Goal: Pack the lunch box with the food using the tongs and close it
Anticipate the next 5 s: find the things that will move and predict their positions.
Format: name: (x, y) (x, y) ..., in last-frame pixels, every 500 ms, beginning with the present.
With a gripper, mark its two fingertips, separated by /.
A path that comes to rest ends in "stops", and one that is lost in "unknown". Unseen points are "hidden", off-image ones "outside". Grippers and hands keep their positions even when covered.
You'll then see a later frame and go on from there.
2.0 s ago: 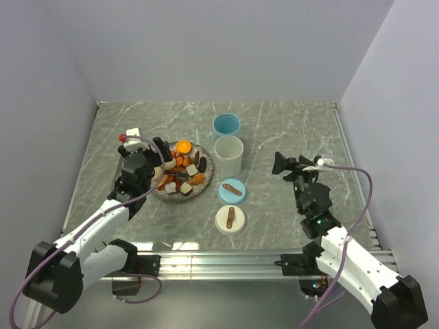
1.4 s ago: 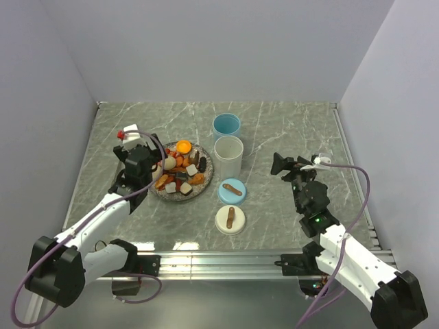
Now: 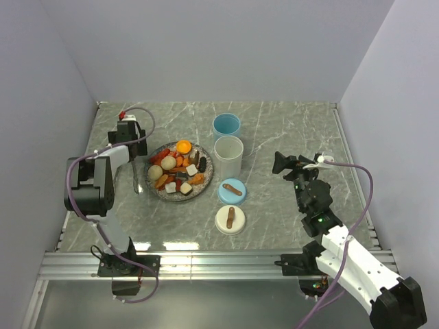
metal tongs: (126, 167) (126, 167) (126, 166) (128, 161) (135, 154) (148, 147) (157, 145) (159, 142) (162, 142) (165, 141) (172, 137)
round beige bun: (168, 162) (168, 162) (168, 162) (168, 162) (168, 162) (168, 162) (168, 163) (167, 163) (168, 163) (170, 162) (178, 158)
robot's left gripper: (118, 152)/(139, 151) (115, 154)/(136, 152) (123, 154)/(130, 153) (121, 148)/(127, 147) (125, 138)/(131, 136) (144, 134)/(151, 134) (147, 133)/(156, 133) (150, 133)/(160, 133) (154, 133)/(164, 133) (157, 133)/(164, 133) (161, 130)/(167, 130)

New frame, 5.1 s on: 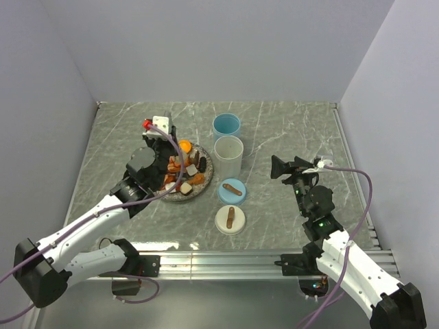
metal tongs: (174, 136) (207, 126) (225, 126) (229, 124) (210, 129) (160, 144) (141, 156) (138, 157) (140, 154) (162, 138) (192, 118)
round beige bun: (180, 157) (212, 146) (226, 146) (229, 146) hidden hidden hidden hidden hidden hidden hidden
round beige bun: hidden hidden hidden hidden hidden hidden (155, 172) (154, 173) (153, 173) (173, 160) (200, 141)
robot's left gripper: (168, 125)/(175, 126) (204, 116)/(210, 119) (225, 114)/(231, 117) (226, 111)/(235, 116) (212, 112)/(221, 116) (149, 133)/(159, 132) (129, 151)/(139, 147) (127, 149)/(137, 145) (134, 145)/(138, 144) (141, 121)/(145, 120) (192, 98)/(196, 98)

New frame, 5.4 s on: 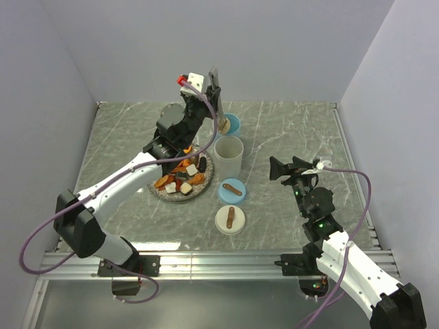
metal tongs: (219, 100) (226, 94) (214, 99) (191, 113) (174, 135) (170, 132) (170, 130) (170, 129) (182, 124) (207, 114) (228, 117)
red-orange shrimp: hidden hidden hidden hidden (175, 155) (174, 155) (174, 155) (173, 153) (186, 146) (209, 138) (223, 142)
robot's left gripper: (215, 87)/(219, 88) (227, 79)/(231, 80) (224, 78)/(232, 81) (183, 93)/(191, 94) (165, 127)/(174, 127) (163, 122)/(171, 122) (164, 120)/(173, 120) (166, 119)/(171, 119) (177, 112)/(182, 114) (203, 102)/(209, 105) (230, 107)/(235, 110)

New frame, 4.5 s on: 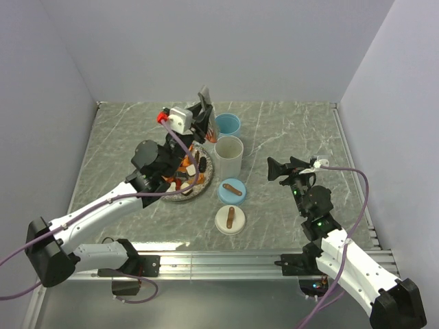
metal tongs: (209, 113) (230, 117) (222, 119) (199, 129) (168, 145) (158, 154) (159, 154) (167, 143) (175, 132) (184, 121) (224, 122)
red-orange shrimp: (211, 138) (224, 142) hidden hidden hidden hidden hidden hidden hidden hidden hidden
reddish-brown meat piece: (169, 179) hidden hidden hidden (169, 179) (169, 179) (169, 178) (176, 168) (183, 157) (191, 148) (223, 151)
robot's left gripper: (205, 102)/(211, 105) (231, 107)/(236, 110) (229, 105)/(238, 110) (181, 112)/(192, 114) (160, 134)/(170, 134) (148, 144)/(158, 143) (151, 146)/(159, 145) (153, 145)/(160, 145) (153, 135)/(160, 135) (180, 109)/(186, 110) (222, 110)/(227, 113)

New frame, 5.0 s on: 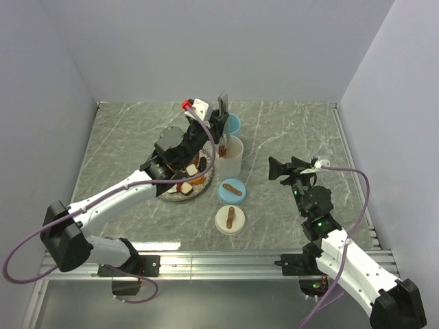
metal tongs: (224, 123) (231, 119) (228, 119) (207, 125) (180, 140) (177, 150) (178, 152) (182, 149) (187, 136) (198, 125) (220, 119)
black sushi roll: hidden hidden hidden hidden (182, 175) (182, 175) (182, 175) (184, 171) (191, 160) (201, 150) (220, 145)
robot's left gripper: (222, 110)/(227, 113) (229, 107)/(235, 109) (227, 104)/(236, 109) (194, 104)/(203, 107) (173, 136)/(182, 137) (171, 140)/(181, 141) (173, 143)/(183, 143) (177, 142)/(184, 143) (176, 131)/(184, 132) (196, 101)/(204, 103) (218, 105)/(225, 108)

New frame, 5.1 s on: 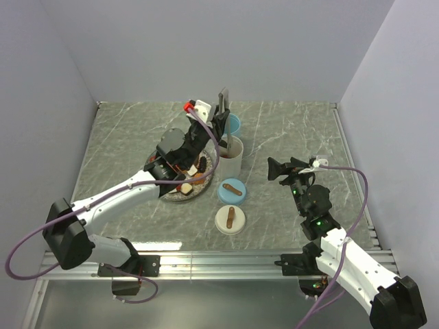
metal tongs: (224, 118) (232, 122) (204, 119) (179, 116) (172, 120) (172, 122) (171, 123) (171, 124) (173, 127) (175, 129) (176, 131)
robot's left gripper: (222, 106)/(229, 109) (227, 108)/(238, 113) (213, 107)/(222, 111) (167, 104)/(179, 106) (164, 106)/(173, 107) (165, 108)/(172, 108) (164, 113)/(172, 113) (165, 114)/(172, 113) (166, 118)/(174, 118) (169, 120)/(174, 120) (172, 119)/(177, 119)

